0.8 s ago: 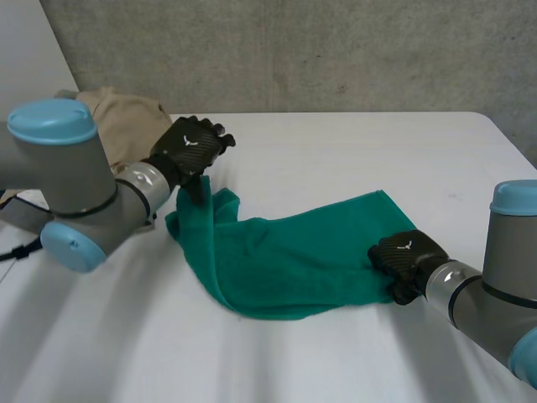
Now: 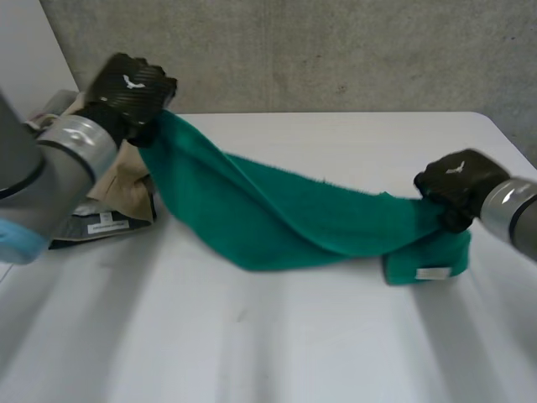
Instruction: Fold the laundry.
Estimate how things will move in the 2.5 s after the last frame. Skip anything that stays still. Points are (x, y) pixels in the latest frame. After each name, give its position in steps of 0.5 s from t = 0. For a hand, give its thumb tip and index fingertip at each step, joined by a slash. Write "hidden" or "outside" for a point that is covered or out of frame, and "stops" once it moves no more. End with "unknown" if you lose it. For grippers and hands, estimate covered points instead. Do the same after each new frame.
green towel: (289, 214) (291, 221) (293, 227) (304, 228) (319, 29) (300, 189)
left black-gloved robot hand: (148, 141)/(169, 98) (154, 164)/(172, 125) (160, 187)/(175, 152) (166, 183)/(179, 154) outside (162, 224)/(175, 194)
right black-gloved robot hand: (443, 221)/(424, 193) (448, 244)/(425, 204) (453, 267)/(426, 215) (455, 212)/(436, 179) outside (430, 222)/(416, 204)

